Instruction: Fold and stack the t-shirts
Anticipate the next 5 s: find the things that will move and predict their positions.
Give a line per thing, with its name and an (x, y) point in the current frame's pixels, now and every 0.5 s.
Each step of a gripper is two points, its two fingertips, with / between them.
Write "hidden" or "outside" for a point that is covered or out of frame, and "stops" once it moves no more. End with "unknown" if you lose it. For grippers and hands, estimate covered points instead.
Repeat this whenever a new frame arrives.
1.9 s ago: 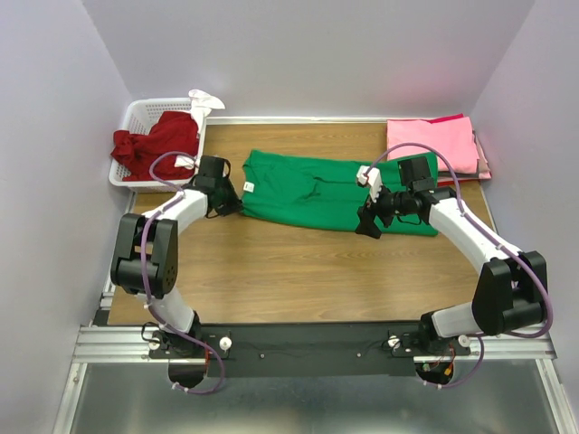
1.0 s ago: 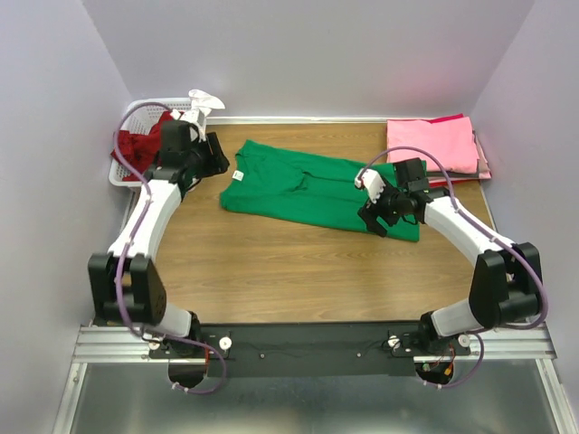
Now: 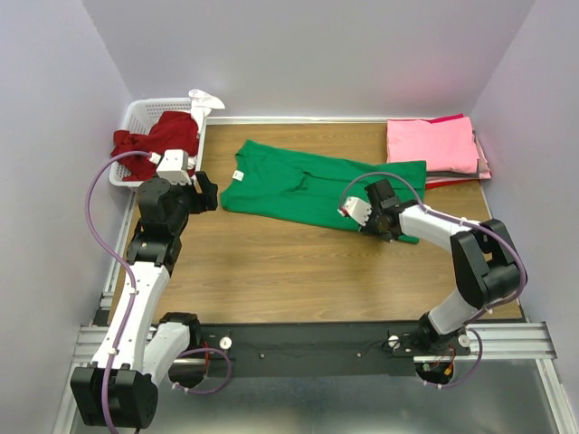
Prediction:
green t-shirt: (323, 190) (324, 218) (323, 230) (323, 230) (323, 230) (323, 230) (324, 212) (335, 201) stops
robot's left gripper: (190, 185)/(215, 185) (190, 184)/(215, 184) (190, 183)/(215, 183) (191, 183)/(216, 183) (195, 184)/(219, 185) (196, 184)/(220, 184) (198, 184)/(221, 185) (200, 185)/(228, 187) (224, 190)/(247, 195) (270, 233)/(290, 235) (274, 215)/(288, 209)
robot's right gripper: (384, 233)/(384, 233) (366, 274)/(366, 274) (343, 266)/(343, 244) (321, 188)/(331, 179) (311, 173)/(324, 167) (311, 179)/(314, 178) (322, 157)/(322, 157) (329, 159)/(350, 151) (356, 209)/(372, 187) (372, 226)/(387, 205) (371, 227)/(386, 206)

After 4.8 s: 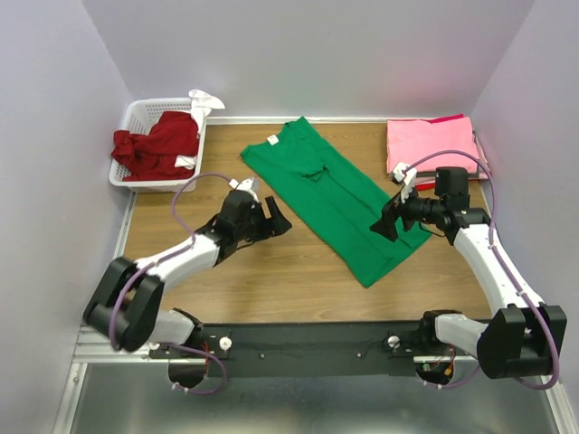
green t-shirt: (335, 201) (335, 201) (334, 201) (316, 200) (304, 199) (304, 199) (304, 199) (304, 199) (304, 199) (303, 201) (301, 207)
robot's left gripper: (269, 229)/(289, 224) (270, 204)/(283, 198) (273, 189)/(276, 187) (259, 183)/(259, 183) (238, 175)/(253, 173) (299, 219)/(313, 233) (310, 256)/(324, 271) (330, 263)/(341, 278) (326, 268)/(332, 275) (325, 276)/(325, 276) (319, 291)/(319, 291)
robot's right gripper: (371, 226)/(386, 205) (371, 227)/(386, 205) (371, 226)/(386, 205) (371, 226)/(386, 204) (371, 234)/(384, 211) (375, 239)/(387, 213) (383, 233)/(398, 210) (385, 231)/(401, 210) (385, 231)/(401, 211) (386, 250)/(394, 223) (383, 274)/(376, 249)

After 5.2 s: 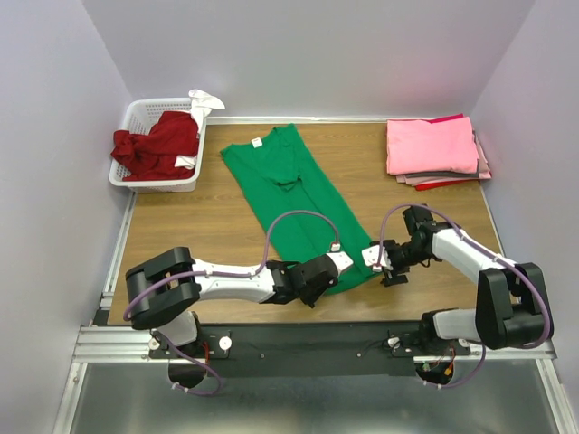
green t-shirt: (299, 210) (298, 212) (299, 215) (299, 210) (299, 202) (296, 195) stops
robot's left gripper: (318, 293)/(318, 293) (316, 296)/(316, 296) (318, 300)/(318, 300) (316, 287)/(316, 287) (290, 226)/(290, 226) (276, 199)/(276, 199) (271, 202)/(271, 202) (268, 196)/(268, 196) (257, 196)/(268, 198) (234, 183)/(255, 184) (271, 252)/(287, 252)
robot's right gripper: (380, 282)/(372, 259) (375, 272)/(372, 263) (378, 275)/(378, 275) (372, 247)/(372, 247) (342, 202)/(342, 202) (325, 178)/(325, 178) (319, 174)/(319, 174) (319, 175)/(319, 175) (316, 175)/(317, 172) (324, 172)/(340, 160) (340, 220)/(354, 214)

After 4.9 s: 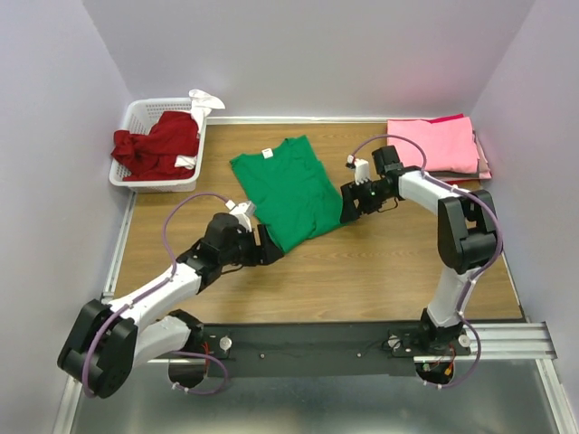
green t-shirt: (292, 193) (292, 193) (292, 193) (292, 194) (295, 203) (305, 216) (312, 221) stops
robot's left gripper: (265, 252)/(282, 252) (280, 246)/(292, 244) (282, 248)/(293, 247) (288, 249)/(288, 249) (282, 257)/(282, 257) (281, 275)/(282, 275) (275, 251)/(289, 254) (298, 268)/(314, 281) (296, 281)/(316, 296) (295, 235)/(317, 259) (303, 268)/(306, 296)
robot's right gripper: (341, 220)/(355, 214) (342, 220)/(354, 216) (342, 220)/(353, 216) (349, 218)/(349, 218) (359, 224)/(359, 224) (368, 238)/(368, 238) (380, 260)/(387, 244) (376, 273)/(368, 244) (366, 269)/(357, 244) (361, 262)/(357, 251) (360, 258)/(359, 255)

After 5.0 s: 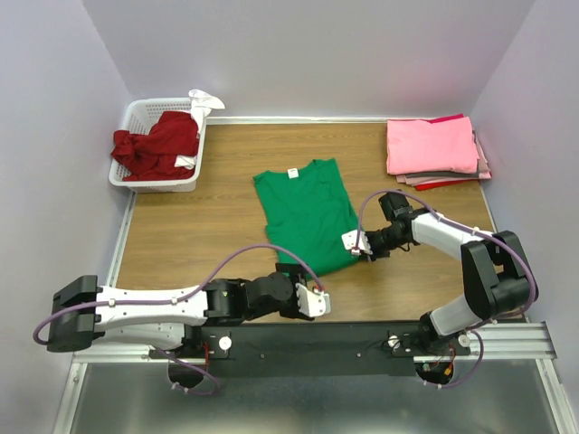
green t-shirt: (312, 221) (312, 221) (314, 222) (321, 224) (326, 234) (326, 239) (326, 239) (326, 239) (322, 235) (318, 231) (318, 230)
robot's left gripper: (303, 268)/(306, 296) (304, 273)/(302, 298) (302, 270)/(302, 283) (301, 275)/(301, 275) (312, 284)/(312, 284) (313, 262)/(313, 262) (297, 238)/(297, 238) (289, 229)/(289, 229) (285, 224)/(285, 224) (257, 200)/(278, 216) (262, 235)/(280, 238)
robot's right gripper: (360, 258)/(359, 255) (359, 257)/(359, 256) (361, 259)/(361, 259) (366, 264)/(366, 264) (377, 271)/(377, 271) (373, 233)/(373, 233) (352, 211)/(352, 211) (340, 199)/(340, 199) (334, 195)/(334, 194) (332, 178)/(348, 167) (341, 213)/(356, 207)

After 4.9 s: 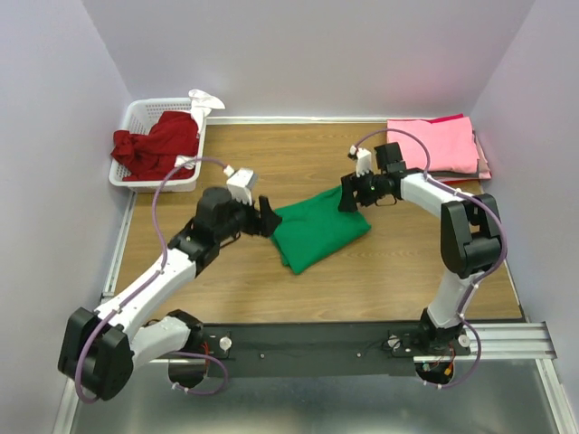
green t-shirt: (318, 230) (318, 230) (318, 230) (318, 230) (318, 230) (320, 231) (319, 235) (318, 239) (316, 247) (321, 234) (326, 222)
robot's left gripper: (262, 212)/(282, 218) (271, 252)/(282, 251) (283, 261)/(294, 259) (285, 259)/(296, 258) (280, 260)/(295, 259) (295, 261)/(296, 261) (304, 263)/(304, 263) (290, 280)/(303, 280) (267, 260)/(285, 257) (258, 249)/(278, 247) (256, 248)/(276, 247)
robot's right gripper: (339, 208)/(354, 200) (342, 218)/(357, 212) (343, 217)/(358, 212) (342, 218)/(357, 213) (343, 218)/(357, 213) (342, 218)/(356, 214) (346, 219)/(353, 217) (341, 216)/(355, 211) (327, 219)/(333, 215) (332, 220)/(332, 220) (346, 178)/(346, 178)

